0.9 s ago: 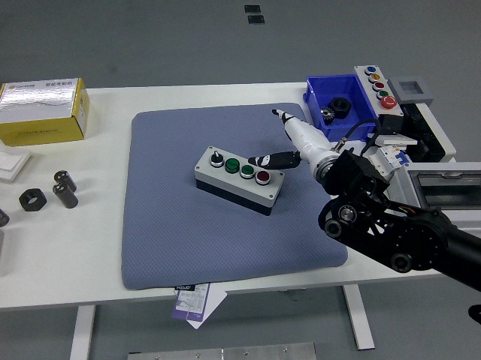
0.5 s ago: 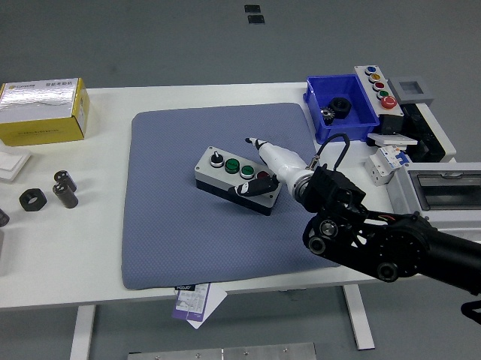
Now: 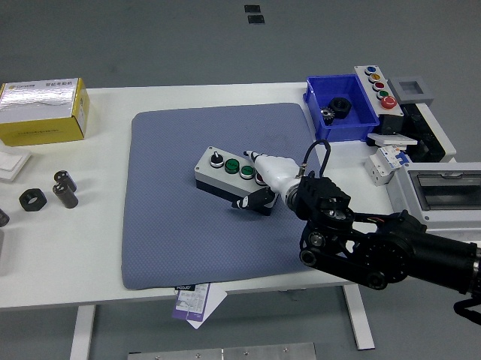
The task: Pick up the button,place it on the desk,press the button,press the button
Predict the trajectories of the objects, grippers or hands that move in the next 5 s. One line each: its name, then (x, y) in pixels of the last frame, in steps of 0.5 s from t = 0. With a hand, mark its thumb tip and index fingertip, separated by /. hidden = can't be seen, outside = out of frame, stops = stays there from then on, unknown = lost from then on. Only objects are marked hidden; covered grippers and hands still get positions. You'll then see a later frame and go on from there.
grey button box: (239, 180) (238, 181) (231, 159) (222, 195) (219, 215) (222, 223) (230, 221) stops
five-fingered robot hand: (234, 205)/(245, 153) (240, 204)/(241, 154) (240, 182)/(239, 132) (240, 218)/(220, 166) (240, 233)/(214, 186) (241, 238)/(217, 195) (247, 227)/(224, 193) (259, 202)/(232, 180) (276, 167)/(253, 147) (295, 203)/(269, 182) (286, 216)/(262, 196)

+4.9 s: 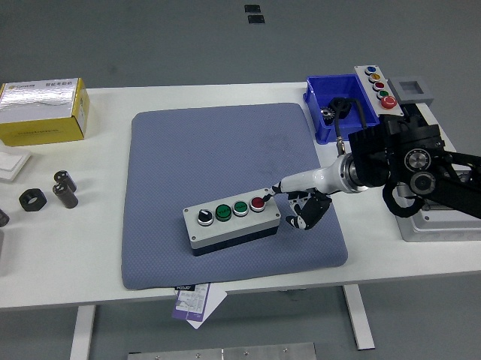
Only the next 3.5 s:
five-fingered robot hand: (288, 219)/(265, 199) (278, 206)/(253, 183) (285, 165)/(267, 133) (350, 122)/(344, 87) (427, 122)/(412, 109) (452, 99)/(420, 101) (463, 86)/(426, 88) (464, 81)/(427, 83)

